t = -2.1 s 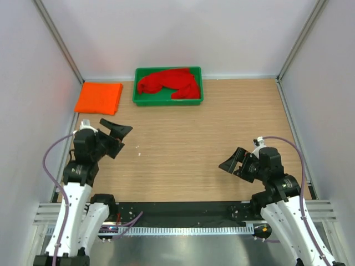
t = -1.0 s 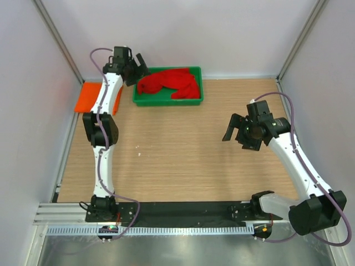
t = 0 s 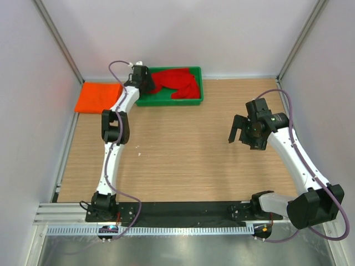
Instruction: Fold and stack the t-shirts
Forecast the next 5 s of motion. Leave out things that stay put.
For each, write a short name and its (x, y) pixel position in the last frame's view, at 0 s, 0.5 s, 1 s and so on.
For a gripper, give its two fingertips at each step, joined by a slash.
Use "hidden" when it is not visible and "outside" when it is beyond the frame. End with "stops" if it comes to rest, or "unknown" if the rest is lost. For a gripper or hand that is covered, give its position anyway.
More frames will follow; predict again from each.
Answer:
red t-shirt: (171, 83) (166, 97) (162, 111) (160, 125) (163, 139) (165, 147) (165, 147) (188, 140) (192, 142) stops
robot's left gripper: (148, 89)/(155, 87) (157, 79)/(158, 79) (159, 37)/(159, 37) (162, 142)/(172, 142) (134, 140)/(154, 136) (134, 152)/(147, 148) (140, 152)/(152, 147) (139, 150)/(152, 145) (140, 152)/(151, 147) (137, 161)/(148, 156) (138, 161)/(150, 155)
robot's right gripper: (231, 142)/(250, 148) (231, 145)/(251, 150) (226, 145)/(247, 147) (217, 160)/(235, 159) (196, 162)/(212, 160) (172, 146)/(184, 142) (189, 137)/(189, 137) (234, 134)/(249, 136) (191, 126)/(205, 125) (175, 123)/(182, 121) (177, 129)/(183, 127)

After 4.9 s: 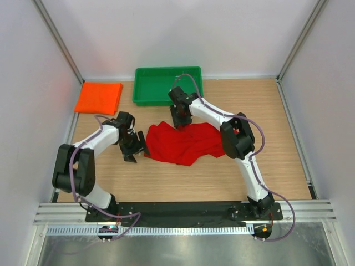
red t-shirt: (192, 142) (192, 141) (193, 138) (185, 130) (176, 127) (183, 107) (187, 99) (194, 110) (201, 121) (180, 152) (178, 154)
robot's left gripper: (137, 161)/(149, 155) (146, 155)/(148, 154) (141, 133)/(141, 133) (119, 121)/(119, 121) (109, 98)/(109, 98) (104, 71)/(105, 71) (106, 48)/(106, 48) (108, 33)/(108, 33) (117, 108)/(117, 108) (128, 160)/(128, 160) (135, 149)/(136, 149)
robot's right gripper: (176, 128)/(182, 126) (181, 127)/(181, 127) (197, 104)/(197, 104) (261, 89)/(261, 89) (256, 73)/(256, 73) (276, 49)/(276, 49) (283, 25)/(283, 25) (289, 17)/(289, 17) (272, 84)/(272, 84) (226, 155)/(226, 155) (205, 148)/(205, 148)

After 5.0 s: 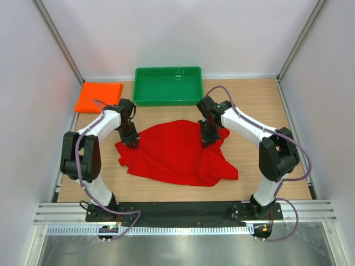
robot's left gripper: (134, 148)/(137, 147) (124, 158)/(130, 154) (124, 171)/(135, 164) (126, 171)/(134, 165) (131, 167)/(131, 167) (133, 160)/(133, 160) (133, 161)/(133, 161) stops
robot's right gripper: (204, 147)/(204, 147) (206, 147)/(216, 147) (222, 148)/(233, 150) (226, 149)/(237, 151) (228, 150)/(238, 154) (226, 165)/(235, 169) (197, 179)/(206, 179) (209, 167)/(216, 169) (208, 171)/(216, 175) (194, 162)/(201, 164) (199, 165)/(205, 166)

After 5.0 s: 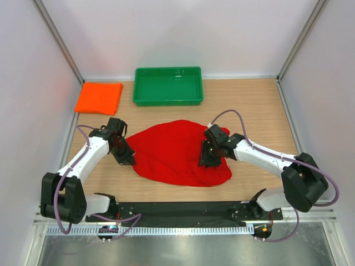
red t-shirt: (180, 154) (181, 153) (185, 148) (186, 146) (181, 153) (180, 154) (179, 154) (179, 154) (179, 154) (181, 149) (205, 124)
robot's left gripper: (135, 164)/(135, 164) (135, 164)/(135, 164) (130, 149)/(130, 149) (132, 177)/(132, 177) (134, 181)/(136, 179) (133, 189)/(136, 184) (131, 192)/(135, 186) (131, 190)/(135, 184) (134, 186)/(135, 186) (131, 155)/(131, 154) (106, 108)/(106, 108)
robot's right gripper: (199, 165)/(205, 166) (205, 161)/(205, 161) (233, 115)/(233, 115) (245, 118)/(245, 118) (244, 130)/(244, 130) (242, 131)/(242, 131) (241, 130)/(241, 130) (241, 130)/(241, 130) (241, 130)/(241, 130) (248, 117)/(248, 117) (314, 58)/(314, 58)

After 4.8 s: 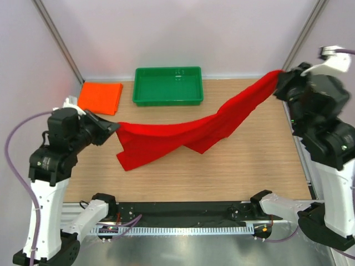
red t-shirt: (194, 127) (230, 116) (208, 132) (185, 147) (168, 158) (168, 158) (168, 163) (167, 167) stops
robot's left gripper: (119, 124)/(119, 124) (63, 100)/(63, 100) (63, 98)/(63, 98) (108, 108)/(108, 108) (115, 113)/(115, 113) (112, 106)/(112, 106) (113, 111)/(113, 111) (109, 120)/(110, 120) (107, 128)/(107, 128) (106, 135)/(106, 135) (107, 139)/(107, 139)
robot's right gripper: (282, 73)/(282, 73) outside outside (238, 82)/(238, 82) (225, 94)/(225, 94) (226, 86)/(226, 86) (223, 115)/(223, 115) (224, 141)/(224, 141) (218, 156)/(218, 156) (217, 160)/(217, 160) (215, 163)/(215, 163)

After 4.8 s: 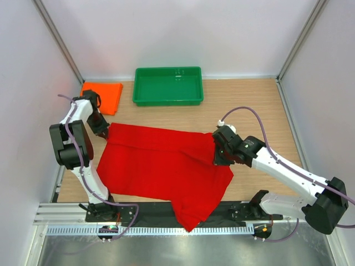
red t-shirt: (167, 168) (167, 168) (167, 168) (167, 168) (167, 168) (168, 168) (168, 168) (169, 168) (170, 165) (172, 161) (172, 161)
robot's left gripper: (106, 138)/(107, 138) (107, 141)/(107, 141) (98, 142)/(106, 138) (110, 138)/(114, 135) (112, 139)/(116, 136) (115, 137)/(118, 134) (118, 130)/(121, 127) (119, 132)/(122, 129) (120, 131)/(123, 129) (117, 129)/(122, 125) (120, 141)/(125, 136)
robot's right gripper: (215, 163)/(215, 163) (216, 164)/(216, 164) (217, 169)/(217, 169) (214, 177)/(214, 177) (207, 180)/(208, 180) (216, 144)/(226, 149) (220, 130)/(228, 136) (222, 133)/(228, 137) (230, 134)/(230, 134) (234, 128)/(240, 131) (216, 138)/(220, 139)

